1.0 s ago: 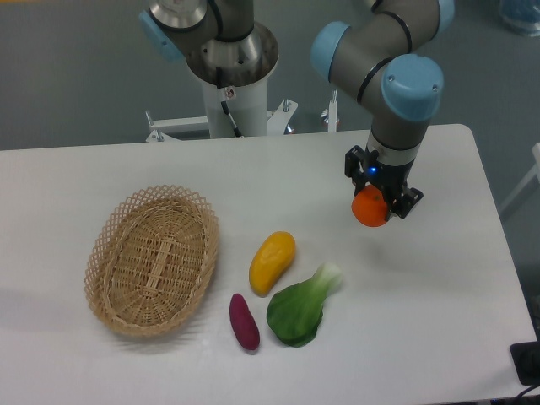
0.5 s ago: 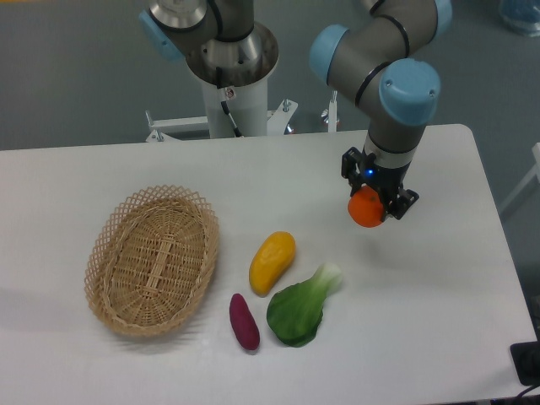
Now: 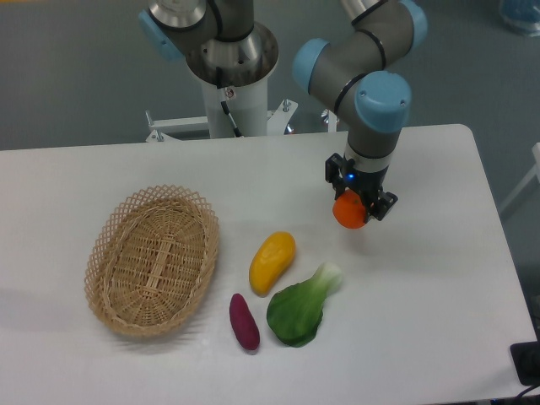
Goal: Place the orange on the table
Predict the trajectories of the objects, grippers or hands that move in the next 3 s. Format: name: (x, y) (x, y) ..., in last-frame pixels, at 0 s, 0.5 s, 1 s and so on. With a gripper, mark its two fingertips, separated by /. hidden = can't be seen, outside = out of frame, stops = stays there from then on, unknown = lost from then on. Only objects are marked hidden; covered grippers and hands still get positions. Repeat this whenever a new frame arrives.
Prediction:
orange: (350, 209) (327, 203) (310, 200) (305, 200) stops
gripper: (363, 218)/(344, 204) (339, 210)/(322, 196) (321, 209)/(300, 188) (324, 214)/(295, 185) (354, 226)/(321, 197) (390, 241)/(350, 214) (408, 239)/(367, 212)

